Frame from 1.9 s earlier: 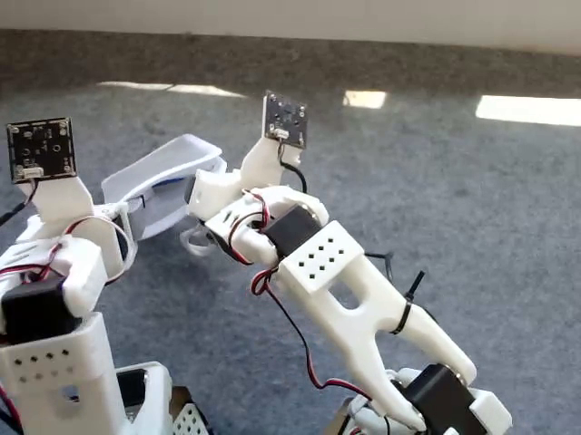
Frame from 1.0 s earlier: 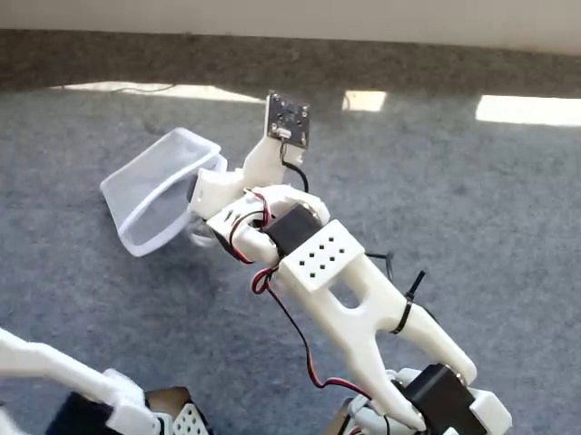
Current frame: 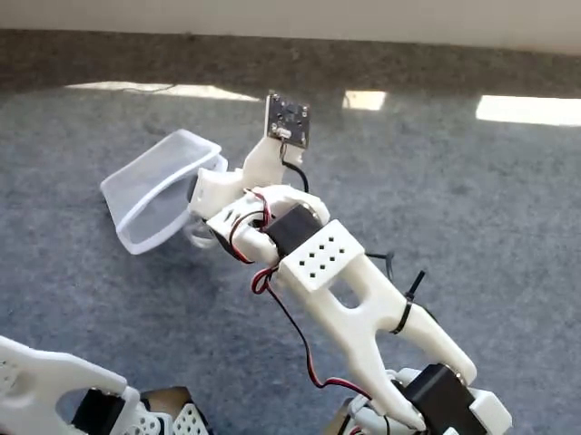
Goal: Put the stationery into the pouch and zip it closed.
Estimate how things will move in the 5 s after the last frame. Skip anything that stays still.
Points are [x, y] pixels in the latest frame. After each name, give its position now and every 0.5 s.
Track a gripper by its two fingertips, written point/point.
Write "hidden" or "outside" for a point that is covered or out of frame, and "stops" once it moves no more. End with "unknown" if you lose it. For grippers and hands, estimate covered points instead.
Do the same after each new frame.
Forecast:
green and white glue stick: hidden hidden hidden hidden hidden hidden hidden hidden [178, 363] [210, 336] [251, 303]
left gripper: outside outside outside [36, 254]/[70, 253] [77, 287]/[103, 285] [82, 297]/[103, 295] [85, 302]/[106, 299] [96, 321]/[114, 318] stops

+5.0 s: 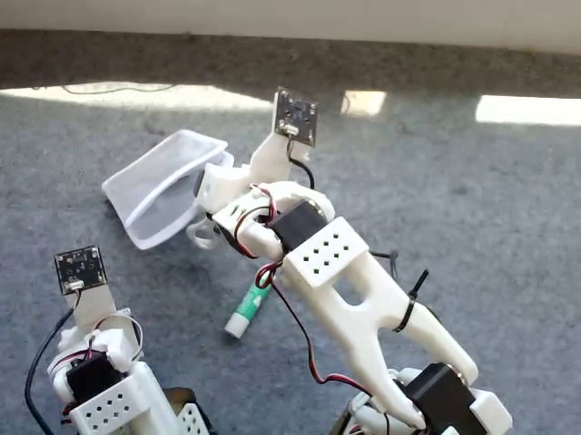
white mesh zipper pouch: [164, 187] [164, 187] [164, 187] [164, 187] [165, 187] [165, 188] [165, 188] [163, 188] [166, 189] [180, 193] [194, 198]
left gripper: [96, 321]/[114, 318] [82, 310]/[104, 306] [68, 298]/[93, 294] [58, 285]/[93, 276] [54, 267]/[109, 249] [59, 251]/[133, 228] [88, 243]/[157, 227] [99, 234]/[139, 222] [113, 225]/[123, 222] [115, 216]/[125, 214] [117, 207]/[126, 205]
right gripper: [211, 189]/[218, 182] [211, 189]/[218, 182] [211, 189]/[218, 182] [211, 190]/[218, 182] [212, 190]/[219, 183] [212, 190]/[220, 183] [212, 190]/[220, 183] [209, 191]/[216, 184] [205, 196]/[216, 188] [209, 203]/[228, 194] [213, 210]/[240, 201]

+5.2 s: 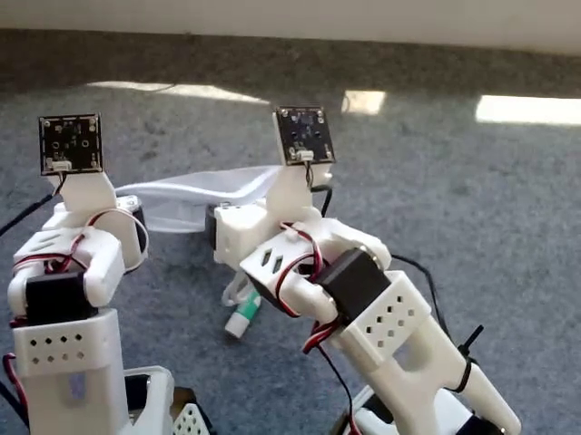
white mesh zipper pouch: [200, 199] [195, 188] [191, 190] [188, 200] [188, 198] [188, 193] [137, 197] stops
green and white glue stick: [251, 303] [251, 303] [251, 303] [251, 303] [251, 303] [251, 303] [251, 303] [251, 303] [251, 303] [252, 302] [258, 293]
left gripper: [118, 204]/[127, 202] [120, 206]/[129, 204] [119, 207]/[128, 205] [119, 208]/[128, 206] [110, 206]/[120, 204] [100, 204]/[109, 202] [67, 208]/[76, 207] stops
right gripper: [214, 213]/[245, 203] [209, 190]/[243, 187] [206, 196]/[244, 191] [199, 218]/[240, 212] [225, 218]/[264, 212] [259, 212]/[296, 207] [269, 231]/[308, 227] [248, 260]/[285, 257] [243, 278]/[279, 277] [245, 283]/[273, 285] [251, 271]/[272, 274]

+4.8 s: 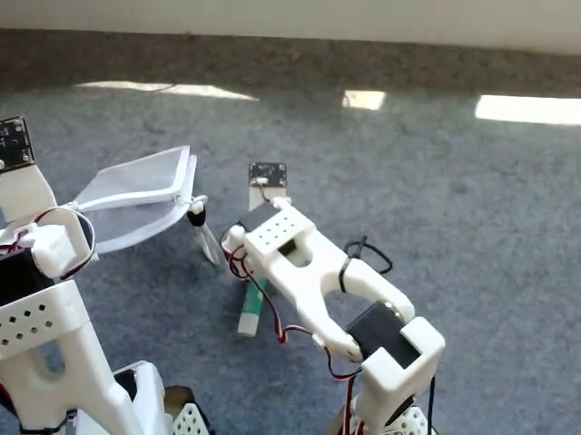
green and white glue stick: [253, 300] [266, 282] [235, 271] [204, 259] [172, 248] [155, 218] [137, 188] [131, 203] [127, 213] stops
right gripper: [247, 279]/[267, 282] [256, 259]/[279, 262] [222, 249]/[247, 243] [189, 239]/[215, 224] [155, 228]/[182, 206] [139, 203]/[165, 182] [123, 179]/[147, 159] [115, 194]/[141, 164] [124, 201]/[153, 163] [171, 192]/[201, 161] [204, 235]/[231, 207]

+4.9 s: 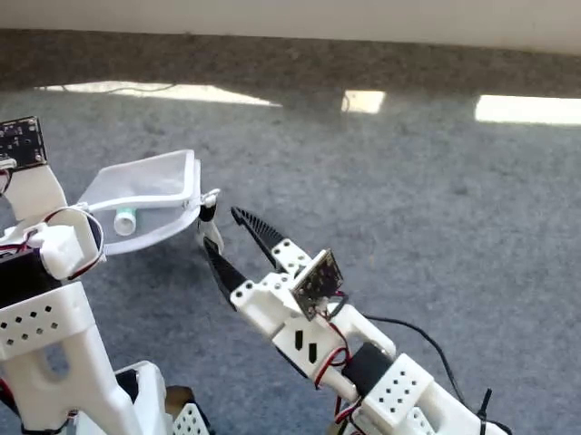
white mesh zipper pouch: [140, 200] [139, 201] [139, 202] [138, 202] [137, 201] [144, 202] [178, 194] [224, 199] [283, 227] [298, 207] [324, 187]
green and white glue stick: [126, 216] [126, 216] [125, 217] [125, 217] [123, 216] [141, 210] [185, 206] [231, 211] [283, 227] [280, 204] [302, 187]
left gripper: [74, 212]/[83, 210] [74, 213]/[83, 211] [73, 213]/[82, 212] [72, 213]/[81, 212] [69, 212]/[79, 210] [71, 205]/[80, 203] [142, 181]/[151, 186] [214, 173]/[224, 179] [267, 188]/[275, 188] [207, 168]/[239, 195] [218, 174]/[260, 242]
right gripper: [204, 237]/[232, 208] [202, 227]/[226, 204] [200, 216]/[221, 199] [199, 210]/[217, 196] [198, 211]/[217, 198] [205, 227]/[224, 213] [207, 266]/[226, 249] [207, 288]/[227, 269] [212, 284]/[232, 266] [242, 254]/[266, 238] [290, 221]/[317, 212]

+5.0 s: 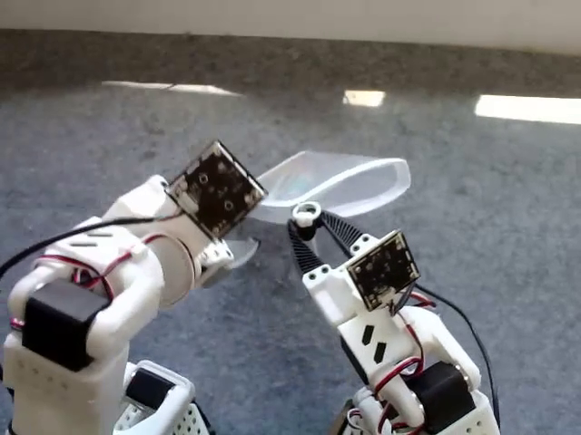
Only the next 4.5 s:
white mesh zipper pouch: [324, 187] [330, 185] [336, 181] [335, 181] [330, 175] [333, 170] [338, 165] [320, 175] [303, 184] [285, 194]
left gripper: [218, 174]/[260, 242] [257, 192]/[287, 248] [279, 193]/[302, 237] [290, 195]/[305, 228] [296, 201]/[303, 215] [295, 200]/[301, 210] [293, 197]/[300, 208] [271, 207]/[279, 217] [248, 217]/[257, 226] [226, 227]/[235, 235]
right gripper: [290, 221]/[317, 212] [298, 220]/[324, 210] [304, 228]/[329, 211] [302, 232]/[326, 216] [303, 232]/[327, 216] [310, 208]/[335, 196] [320, 179]/[344, 172] [331, 168]/[355, 162] [342, 157]/[365, 152] [353, 146]/[376, 142]

